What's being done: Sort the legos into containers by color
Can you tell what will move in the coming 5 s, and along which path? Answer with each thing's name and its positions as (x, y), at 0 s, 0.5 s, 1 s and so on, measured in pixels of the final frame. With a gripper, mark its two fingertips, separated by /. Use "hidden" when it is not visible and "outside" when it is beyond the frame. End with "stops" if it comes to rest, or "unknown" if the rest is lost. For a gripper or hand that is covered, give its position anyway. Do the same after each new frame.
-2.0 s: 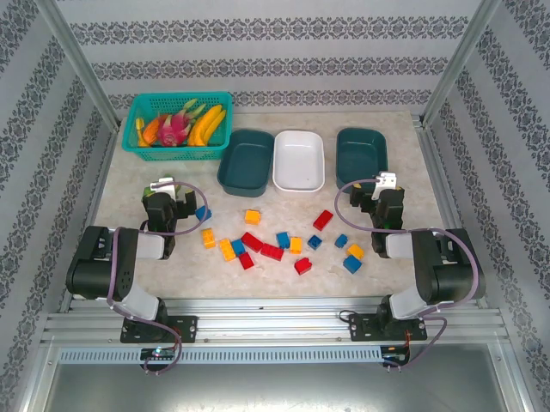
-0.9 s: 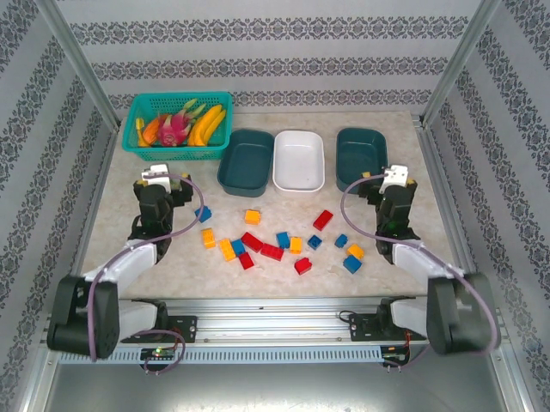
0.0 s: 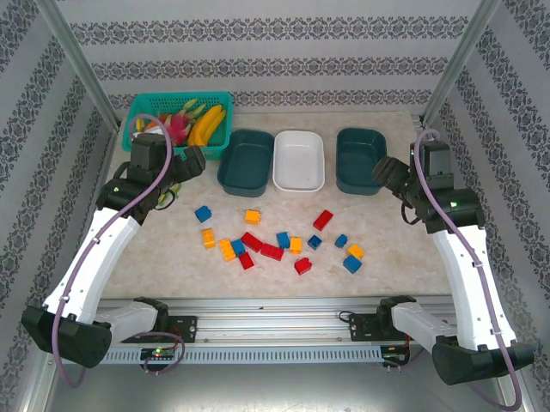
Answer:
yellow lego brick: (355, 251) (355, 251) (355, 251) (355, 251) (360, 242) (361, 186) (359, 168) stops
robot's left gripper: (163, 167)/(196, 156) (222, 202)/(250, 201) (254, 220)/(281, 225) (258, 222)/(285, 227) (260, 219)/(287, 224) (285, 167)/(313, 165) (289, 162)/(315, 157) (284, 161)/(311, 155) (228, 181)/(257, 172) (210, 222)/(236, 212) (207, 239)/(229, 229)
robot's right gripper: (384, 170)/(409, 186) (359, 233)/(379, 247) (350, 244)/(367, 258) (349, 246)/(362, 257) (355, 241)/(365, 249) (361, 169)/(372, 175) (354, 159)/(363, 165) (352, 150)/(368, 159) (335, 139)/(355, 147) (306, 216)/(325, 216) (304, 223)/(324, 223)

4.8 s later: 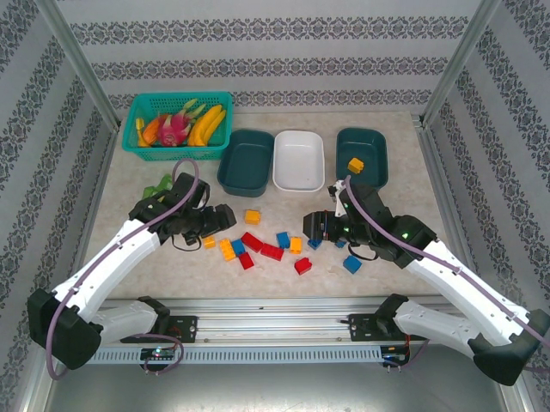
short red lego brick: (246, 260) (246, 260) (246, 260) (246, 235) (246, 209) (247, 182) (248, 168) (247, 173) hidden hidden hidden
robot's left gripper: (207, 233)/(231, 223) (219, 257)/(237, 249) (236, 269)/(253, 261) (243, 264)/(255, 259) (246, 251)/(255, 248) (242, 171)/(250, 168) (242, 170)/(250, 168) (240, 174)/(255, 171) (233, 144)/(258, 137) (243, 224)/(270, 227) (236, 234)/(262, 236)
robot's right gripper: (306, 224)/(325, 224) (302, 235)/(321, 235) (298, 247)/(317, 247) (302, 246)/(320, 247) (304, 230)/(322, 232) (302, 166)/(320, 175) (304, 156)/(320, 169) (305, 160)/(321, 173) (325, 168)/(344, 180) (346, 251)/(367, 266) (345, 254)/(361, 268)

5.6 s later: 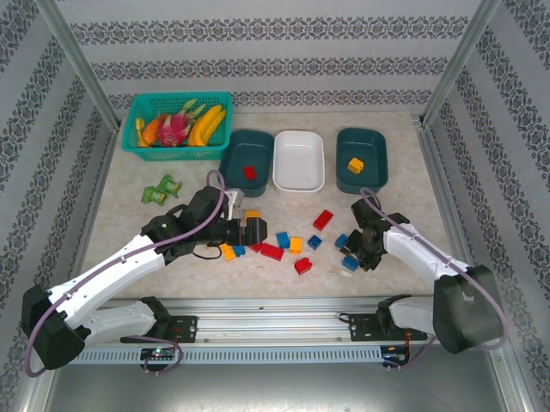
blue lego brick: (351, 263) (325, 214) (300, 166) (299, 169) (298, 172) hidden hidden (298, 172) stops
blue lego brick: hidden hidden (203, 214) (203, 214) (203, 214) (203, 214) (203, 214) (203, 214) (205, 210) (231, 186) (285, 169)
robot's left gripper: (240, 230)/(266, 231) (250, 182)/(274, 173) (248, 153)/(269, 140) (247, 154)/(269, 140) (230, 154)/(253, 141) (195, 223)/(221, 211) (193, 228)/(215, 214) (198, 216)/(214, 206) (197, 217)/(209, 211) (228, 182)/(239, 178) (284, 168)/(295, 167)
robot's right gripper: (347, 255)/(357, 263) (320, 185)/(332, 191) (296, 161)/(307, 165) (292, 160)/(307, 166) (302, 118)/(320, 126) (277, 219)/(297, 216) (265, 240)/(286, 229) (263, 238)/(284, 226) (263, 235)/(285, 224) (282, 183)/(309, 179) (317, 164)/(344, 169)

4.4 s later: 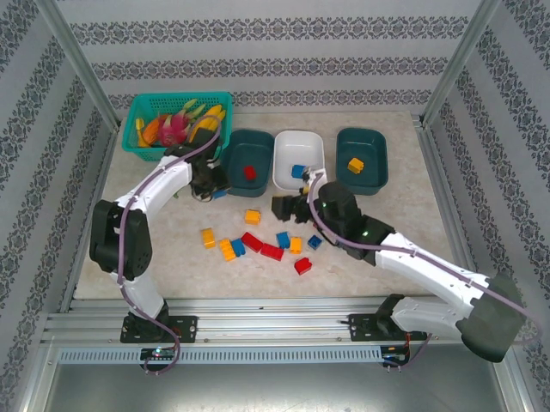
blue lego brick: (218, 191) (284, 167) (291, 181) (295, 186) stops
yellow lego brick: (296, 245) (296, 245) (296, 245) (296, 245) (296, 245) hidden hidden hidden hidden hidden (352, 177)
robot's left gripper: (214, 194)/(225, 189) (278, 167)/(290, 166) (286, 181)/(297, 182) (288, 175)/(307, 176) (264, 161)/(288, 160) (222, 230)/(244, 226) (213, 238)/(236, 234) (211, 240)/(234, 235) (212, 240)/(234, 235) (231, 224)/(253, 219) (280, 176)/(302, 173)
robot's right gripper: (274, 198)/(299, 191) (312, 164)/(339, 168) (331, 166)/(357, 174) (333, 174)/(359, 182) (328, 185)/(352, 190) (313, 216)/(334, 218) (296, 243)/(316, 243) (289, 250)/(306, 249) (290, 247)/(299, 247) (307, 220)/(316, 222) (349, 174)/(357, 177)

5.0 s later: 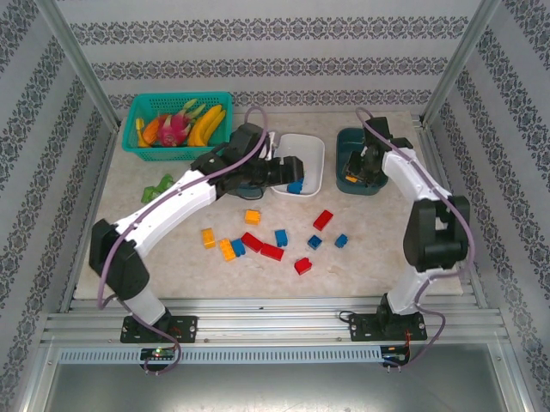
robot's left gripper: (279, 177)/(301, 173) (291, 173)/(313, 170) (280, 179)/(303, 176) (240, 216)/(263, 212) (236, 240)/(258, 236) (223, 239)/(242, 234) (202, 232)/(223, 223) (206, 232)/(226, 223) (232, 229)/(248, 224) (249, 241)/(266, 231) (251, 250)/(263, 236)
robot's right gripper: (349, 174)/(357, 178) (345, 172)/(354, 176) (346, 157)/(361, 163) (317, 187)/(334, 188) (303, 249)/(320, 245) (299, 245)/(315, 242) (304, 215)/(326, 214) (287, 215)/(309, 214) (287, 211)/(308, 212) (297, 219)/(317, 219) (305, 222)/(324, 223)

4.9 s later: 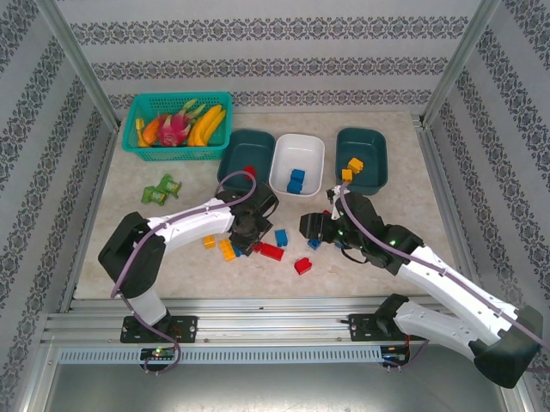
long red lego brick: (252, 242) hidden hidden (242, 174) (240, 177) (239, 179) (239, 179) (239, 179) hidden hidden (239, 179)
small blue lego brick: (341, 241) (341, 241) (341, 241) (341, 241) (341, 241) (341, 241) (341, 241) (341, 241) hidden hidden (308, 185)
robot's left gripper: (251, 249)/(264, 234) (252, 249)/(257, 243) (258, 211)/(263, 205) (239, 167)/(246, 165) (232, 180)/(239, 180) (229, 177)/(245, 175) (258, 181)/(288, 183) (264, 231)/(292, 237) (265, 228)/(293, 233) (255, 175)/(282, 169) (252, 173)/(277, 165)
robot's right gripper: (303, 222)/(323, 222) (310, 222)/(329, 224) (309, 215)/(329, 217) (292, 182)/(310, 186) (286, 177)/(303, 183) (287, 178)/(303, 184) (336, 214)/(354, 223) (338, 234)/(351, 243) (340, 239)/(344, 241) (307, 175)/(312, 176) (305, 180)/(310, 181)

